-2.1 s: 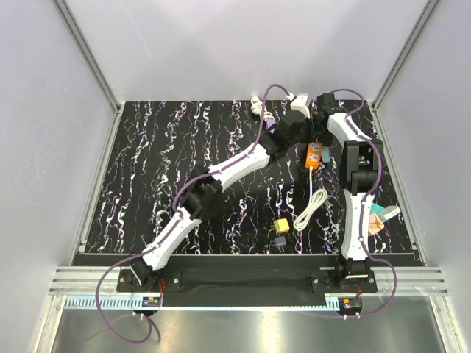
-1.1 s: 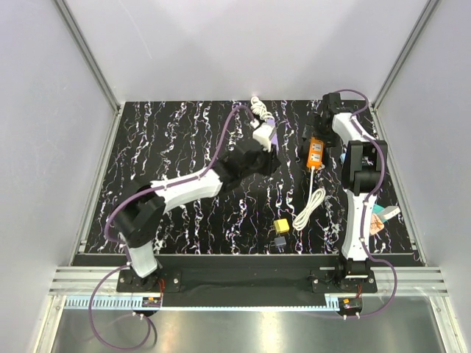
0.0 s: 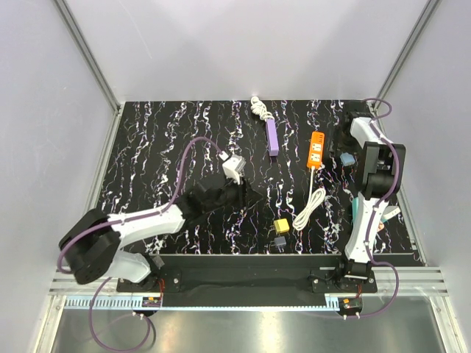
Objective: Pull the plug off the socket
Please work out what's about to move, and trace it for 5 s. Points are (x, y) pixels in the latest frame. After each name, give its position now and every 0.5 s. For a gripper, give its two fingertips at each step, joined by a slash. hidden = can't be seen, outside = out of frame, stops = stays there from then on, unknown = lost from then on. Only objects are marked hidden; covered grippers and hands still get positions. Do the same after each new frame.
light blue cube plug: (347, 159) (342, 158) (325, 156) (274, 203) (257, 238) stops
robot's left gripper: (256, 192)/(262, 196) (242, 196)/(250, 200) (224, 199)/(234, 204) (209, 200)/(221, 204) (202, 202)/(217, 205) (196, 199)/(214, 201) (221, 208)/(239, 216) (265, 216)/(281, 229) (319, 224)/(335, 241) (327, 226)/(342, 242) (330, 218)/(340, 229)
robot's right gripper: (337, 157)/(357, 160) (345, 157)/(350, 158) (321, 149)/(330, 151) (251, 233)/(260, 229) (245, 238)/(261, 231) (245, 224)/(268, 215) (292, 185)/(316, 192) (364, 184)/(382, 206) (369, 195)/(386, 218) (371, 171)/(392, 194) (361, 171)/(385, 190)

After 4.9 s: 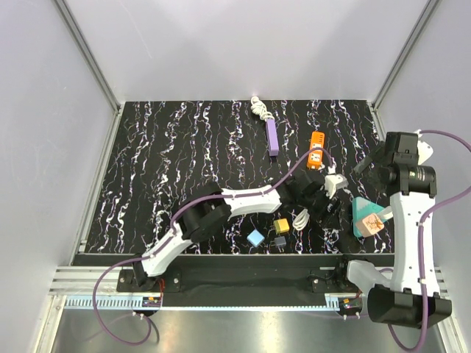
white flat plug: (389, 213) (389, 213) (389, 213) (389, 213) (389, 213) (389, 213) (389, 213) (389, 213) (389, 213) (387, 213) (373, 204)
teal triangular socket: (367, 215) (367, 215) (367, 215) (367, 215) (367, 215) (367, 215) (367, 215) (367, 215) (367, 215) (366, 215) (352, 207)
pink patterned cube plug: (371, 224) (371, 224) (371, 224) (371, 224) (371, 224) (371, 224) (371, 224) (371, 224) (370, 224) (368, 224) (354, 216)
robot's left gripper: (329, 216)/(340, 228) (339, 220)/(349, 232) (344, 219)/(356, 222) (345, 213)/(358, 214) (349, 213)/(361, 213) (339, 213)/(353, 214) (328, 192)/(342, 198) (308, 200)/(320, 207) (304, 203)/(315, 210) stops
robot's right gripper: (363, 172)/(386, 191) (354, 172)/(376, 191) (354, 168)/(378, 186) (352, 165)/(376, 182) (349, 161)/(373, 177) (349, 163)/(373, 179) (353, 167)/(377, 184) (404, 196)/(410, 207) (400, 231)/(400, 231) (385, 235)/(385, 235) (368, 220)/(368, 220)

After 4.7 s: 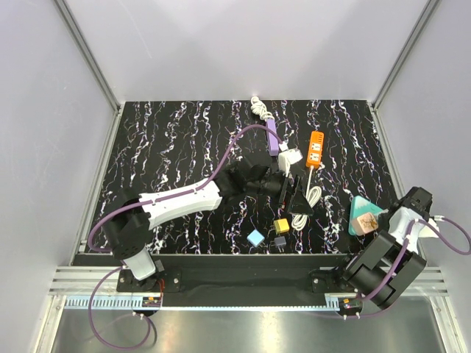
white flat plug: (385, 213) (363, 196) (356, 188) (350, 182) (351, 182) (352, 182) (352, 181) (352, 178) (352, 176) (352, 174) (353, 179)
teal triangular socket: (364, 214) (342, 200) (338, 194) (335, 190) stops
pink patterned cube plug: (365, 224) (344, 209) (339, 202) (336, 196) (337, 196) (339, 196) (339, 195) (339, 191) (339, 187) stops
robot's left gripper: (302, 204)/(313, 213) (301, 206)/(312, 213) (303, 197)/(318, 207) (319, 197)/(337, 214) (319, 190)/(335, 209) (328, 190)/(343, 209) (330, 191)/(342, 205) (330, 188)/(342, 201) (329, 185)/(340, 197) (328, 182)/(340, 192) (329, 184)/(341, 193)
robot's right gripper: (380, 230)/(380, 230) (356, 212)/(356, 212) (351, 194)/(351, 194) (358, 178)/(371, 199) (357, 178)/(370, 198) (352, 178)/(364, 198) (350, 183)/(360, 203) (351, 189)/(357, 203) (353, 190)/(358, 202) (349, 190)/(353, 204) (347, 189)/(349, 199)

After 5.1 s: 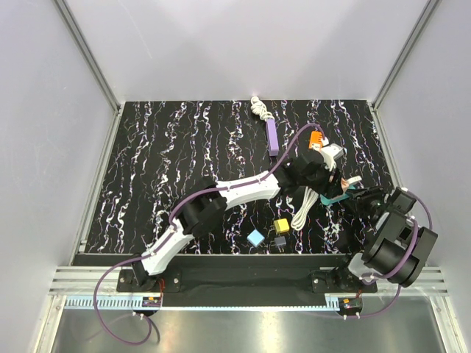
white flat plug: (353, 181) (354, 179) (354, 178) (354, 175) (356, 171) (357, 167) (352, 171) (353, 176) (355, 185) (354, 183) (355, 180)
teal triangular socket: (336, 191) (337, 191) (339, 190) (339, 188) (342, 185) (342, 182) (336, 181) (337, 187) (339, 195) (339, 191) (340, 189)
pink patterned cube plug: (339, 186) (339, 186) (339, 185) (341, 184) (343, 179) (342, 174) (339, 172) (339, 176) (342, 182) (343, 176) (344, 173)
robot's left gripper: (329, 184)/(342, 192) (330, 184)/(343, 192) (331, 184)/(344, 192) (333, 181)/(346, 188) (335, 174)/(348, 179) (337, 172)/(349, 176) (330, 165)/(344, 168) (330, 169)/(342, 172) (333, 174)/(345, 179) (331, 170)/(343, 176) (338, 167)/(348, 176)
robot's right gripper: (345, 190)/(346, 199) (346, 190)/(347, 197) (347, 189)/(348, 196) (348, 187)/(349, 193) (352, 182)/(354, 188) (354, 179)/(357, 185) (348, 180)/(351, 185) (351, 184)/(352, 185) (346, 190)/(349, 200) (348, 187)/(353, 199) (357, 181)/(364, 194)

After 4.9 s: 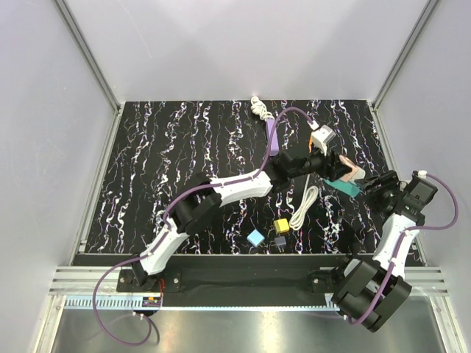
white flat plug: (357, 176) (350, 193) (350, 194) (351, 194) (351, 194) (351, 195) (351, 194) (350, 195) (350, 195) (348, 194) (347, 191)
teal triangular socket: (342, 185) (336, 200) stops
pink patterned cube plug: (346, 168) (339, 186) (334, 198) (331, 206) stops
robot's left gripper: (340, 160)/(351, 169) (335, 176)/(344, 187) (322, 183)/(333, 195) (317, 181)/(329, 196) (310, 180)/(321, 192) (323, 198)/(327, 203) (336, 202)/(337, 203) (334, 204)/(336, 205) (340, 203)/(340, 203) (341, 202)/(341, 202) (343, 195)/(343, 195)
robot's right gripper: (357, 181)/(363, 194) (358, 180)/(364, 194) (358, 180)/(364, 193) (357, 181)/(363, 195) (355, 184)/(361, 198) (353, 183)/(362, 197) (354, 180)/(366, 194) (347, 187)/(360, 200) (350, 191)/(355, 196) (351, 192)/(353, 195) (349, 189)/(351, 191)

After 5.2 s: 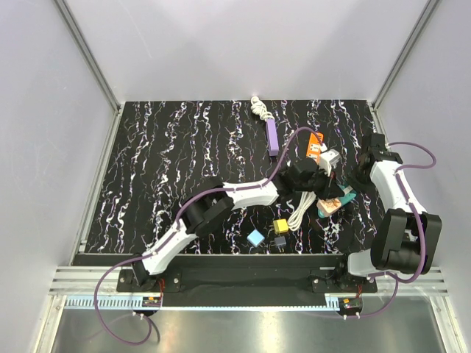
white flat plug: (347, 190) (346, 190) (345, 190) (344, 189) (343, 189) (342, 188) (341, 183) (347, 174) (330, 177) (252, 211) (232, 216)
robot's left gripper: (342, 194)/(342, 194) (300, 178)/(310, 182) (306, 184)/(313, 187) (303, 178)/(315, 183) (328, 178)/(328, 178) (328, 185)/(328, 185) (333, 187)/(333, 187) (330, 189)/(332, 189) (285, 163)/(296, 168) (219, 179)/(233, 184) (207, 198)/(220, 202)
robot's right gripper: (348, 188)/(351, 191) (347, 186)/(350, 188) (346, 184)/(349, 186) (345, 183)/(347, 186) (344, 183)/(347, 185) (341, 182)/(344, 184) (341, 177)/(344, 179) (351, 169)/(354, 172) (329, 173)/(333, 175) (250, 210)/(254, 209) (230, 214)/(235, 214)

